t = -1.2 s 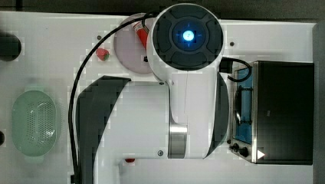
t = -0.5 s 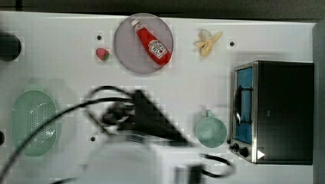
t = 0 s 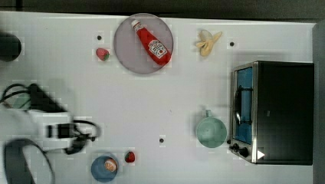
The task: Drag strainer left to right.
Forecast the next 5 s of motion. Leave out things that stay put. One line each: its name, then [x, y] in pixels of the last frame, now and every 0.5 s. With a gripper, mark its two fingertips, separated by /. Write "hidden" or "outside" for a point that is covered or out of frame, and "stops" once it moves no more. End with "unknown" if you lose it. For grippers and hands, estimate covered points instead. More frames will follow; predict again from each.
gripper: [80, 137]/[58, 115] [52, 143]/[42, 119] [71, 129]/[69, 107] [80, 132]/[79, 111] [89, 133]/[88, 112] [99, 126]/[99, 106] [119, 123]/[120, 102] [139, 120]/[141, 100] [164, 117]/[165, 97] [179, 119]/[180, 99] [187, 121]/[188, 101]

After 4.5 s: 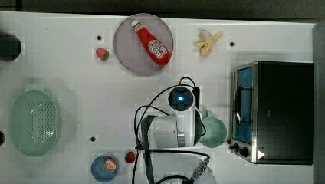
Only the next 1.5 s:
gripper: [179, 119]/[180, 99] [187, 121]/[188, 101] [181, 123]/[178, 101] [177, 123]/[166, 95]

